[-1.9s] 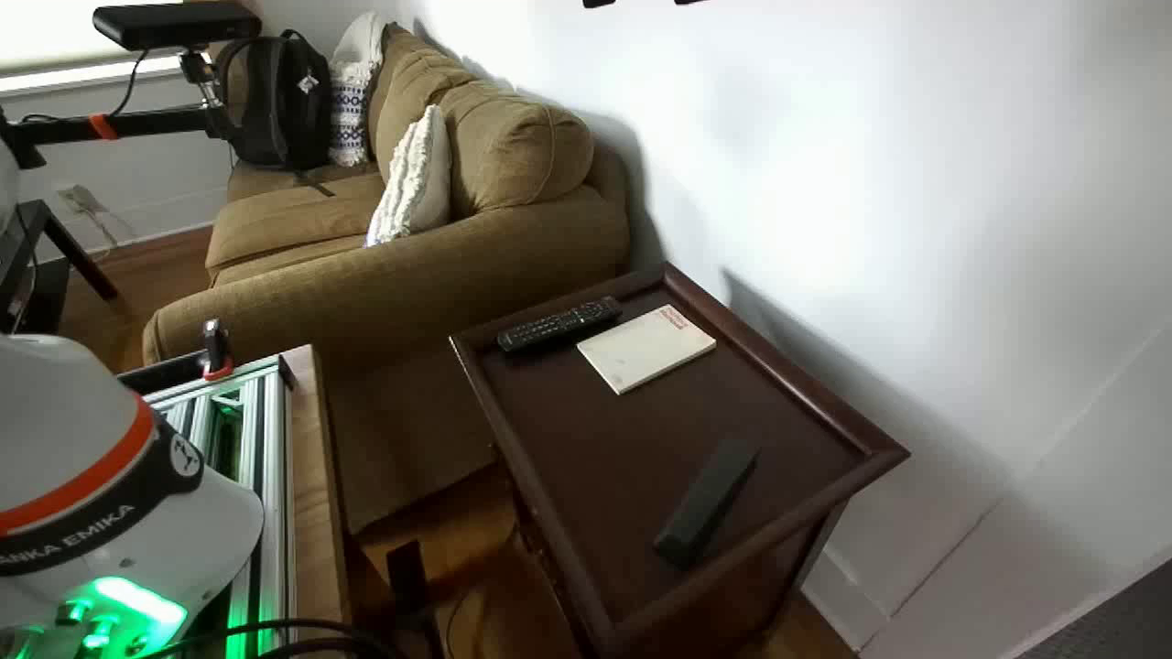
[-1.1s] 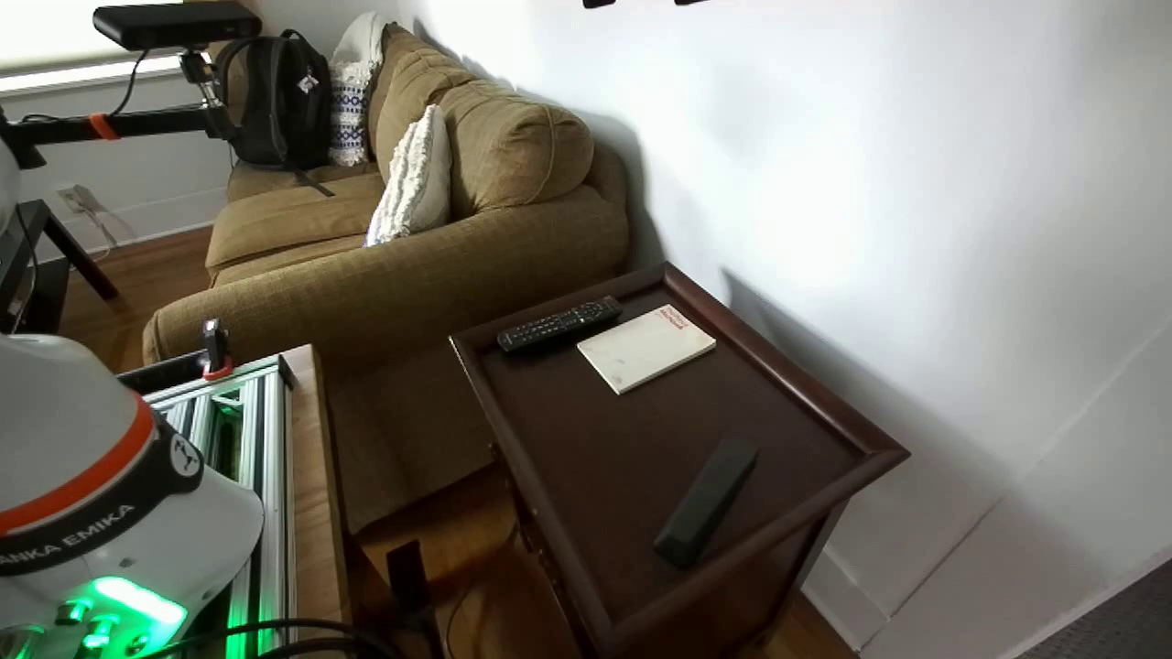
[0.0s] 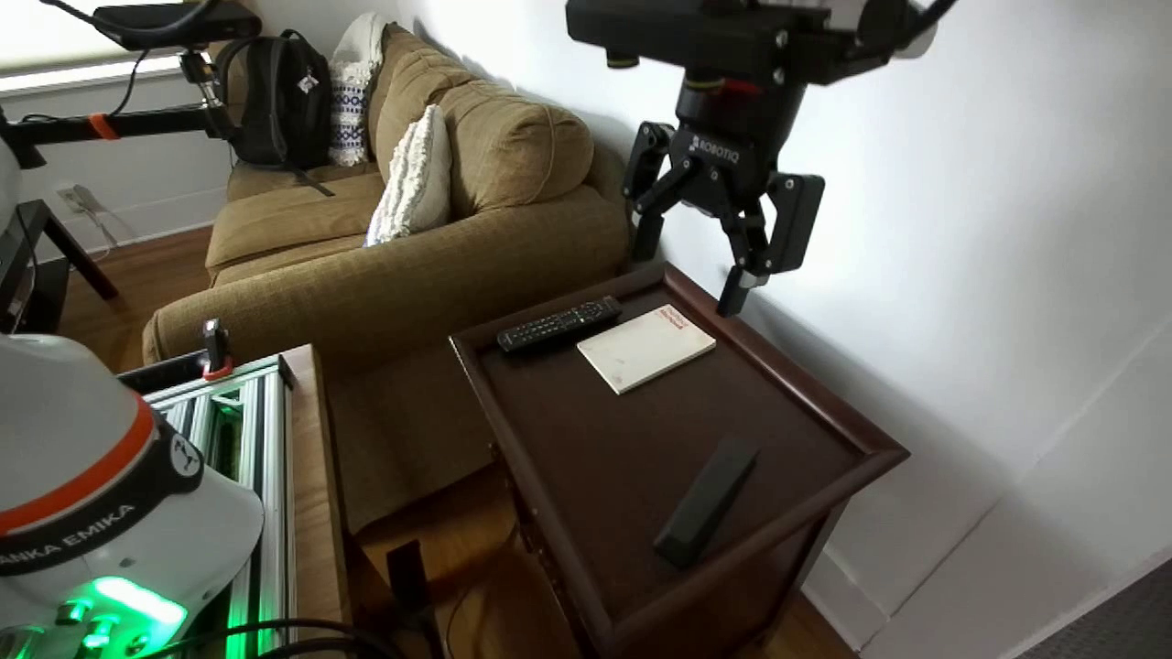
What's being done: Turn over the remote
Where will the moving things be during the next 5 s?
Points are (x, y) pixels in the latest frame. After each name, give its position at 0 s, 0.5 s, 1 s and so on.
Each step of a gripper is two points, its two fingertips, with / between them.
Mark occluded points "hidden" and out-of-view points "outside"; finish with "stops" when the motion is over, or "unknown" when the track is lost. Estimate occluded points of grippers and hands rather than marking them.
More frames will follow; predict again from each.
dark slim remote control: (705, 502) (705, 502) (705, 502) (705, 502) (705, 502) (705, 502) (707, 498) (713, 489) (718, 480) (722, 430) (710, 372)
gripper: (727, 314)/(647, 265) (747, 347)/(672, 303) (751, 375)/(676, 329) (746, 414)/(678, 375) (749, 457)/(684, 415) (764, 473)/(699, 433) (765, 481)/(705, 443) (758, 478)/(724, 457) (759, 465)/(725, 445) (775, 398)/(741, 384) (740, 337)/(707, 330)

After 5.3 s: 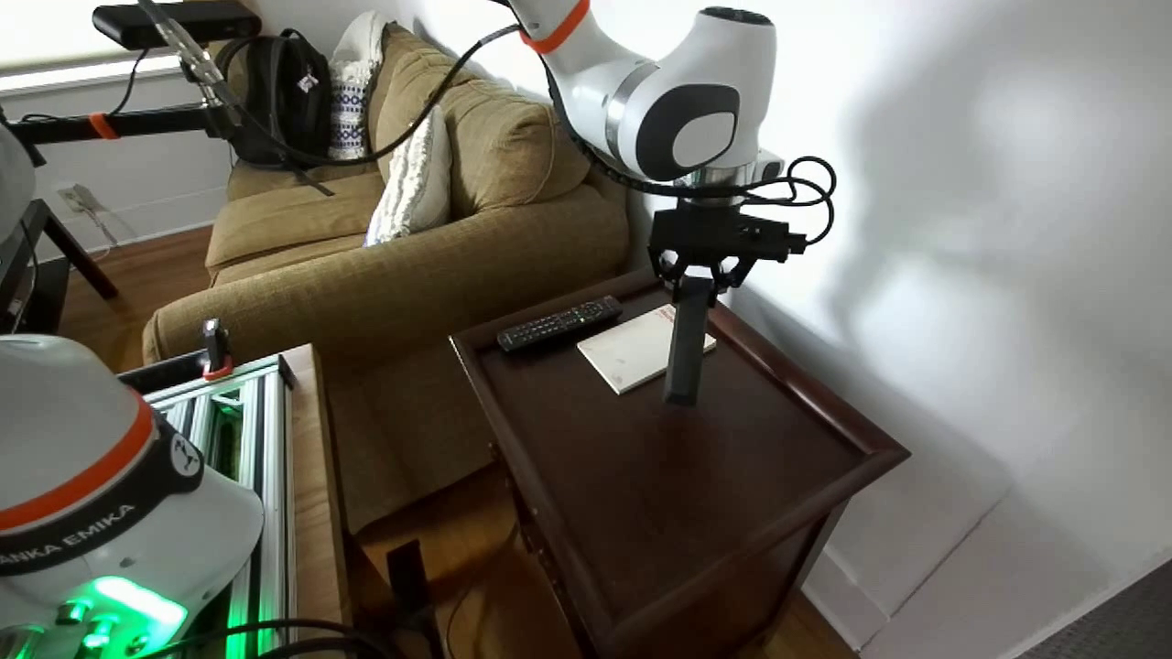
dark slim remote control: (689, 339) (663, 320) (654, 308) (651, 298) (649, 301) (660, 316) (655, 318) (644, 317) stops
white notepad with red logo: (646, 348) (646, 348) (646, 348) (646, 348) (646, 349) (657, 362) (656, 368) stops
gripper: (713, 305)/(680, 302) (684, 283)/(652, 281) (673, 267)/(642, 266) (668, 261)/(638, 262) (670, 267)/(640, 267) (680, 276)/(649, 276) (681, 282)/(649, 280) (664, 275)/(633, 273) (672, 285)/(640, 280) stops

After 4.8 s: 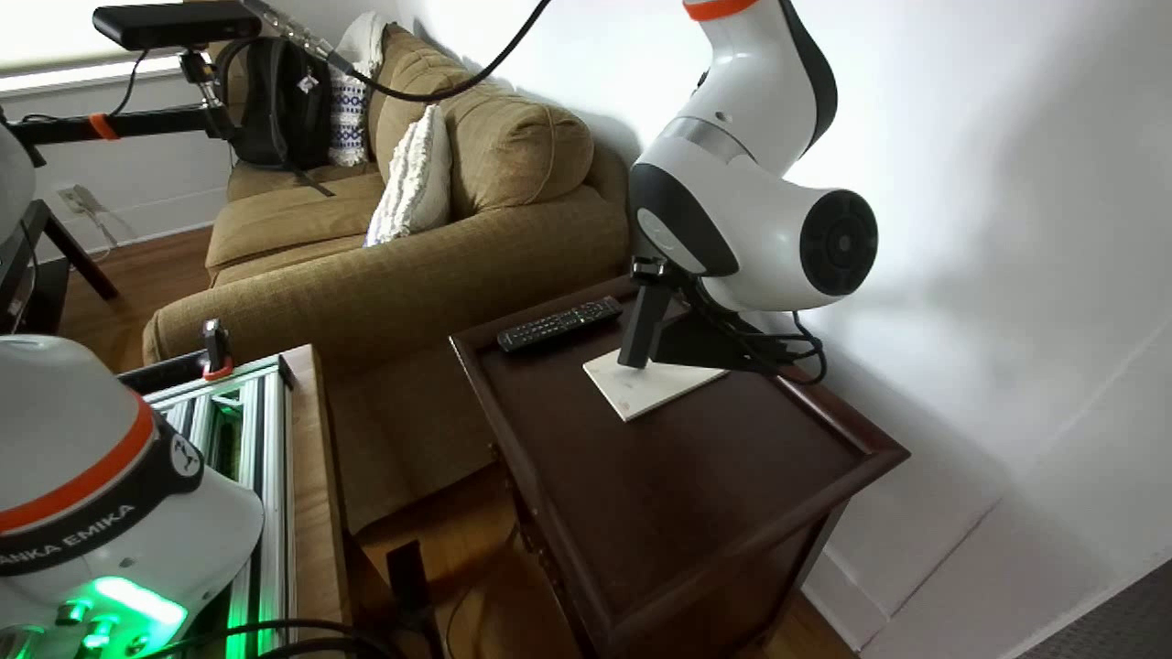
dark slim remote control: (645, 317) (646, 318) (653, 327) (663, 339) (672, 350) (671, 350) (668, 352) (680, 361) (681, 369) (681, 386) (683, 412)
gripper: (673, 286)/(642, 281) (675, 287)/(643, 283) (676, 288)/(644, 284) (684, 300)/(646, 295) (703, 337)/(643, 330) (700, 344)/(653, 338) (686, 343)/(669, 341) (701, 346)/(685, 344) (696, 344)/(680, 339) (706, 393)/(691, 383) (701, 429)/(689, 416)

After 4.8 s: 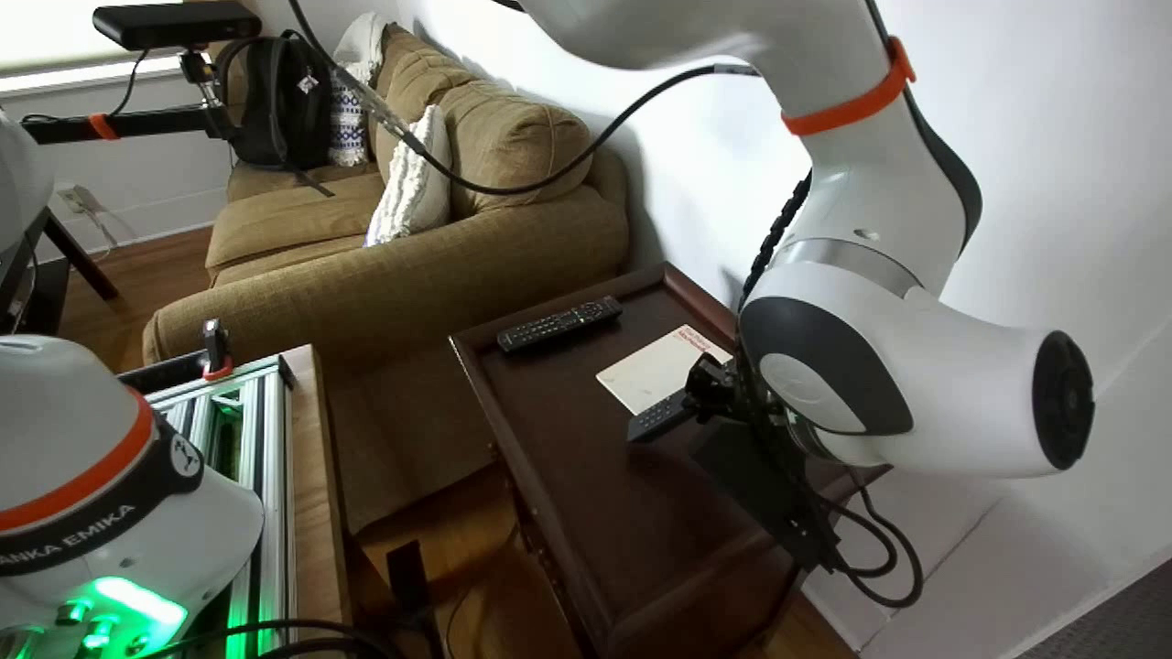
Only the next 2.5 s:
dark slim remote control: (679, 406) (690, 420) (709, 439) stops
gripper: (698, 417)/(686, 404) (709, 435)/(699, 420) (724, 457)/(706, 430) (756, 470)/(714, 412) (761, 421)/(722, 355) (733, 402)/(697, 333)

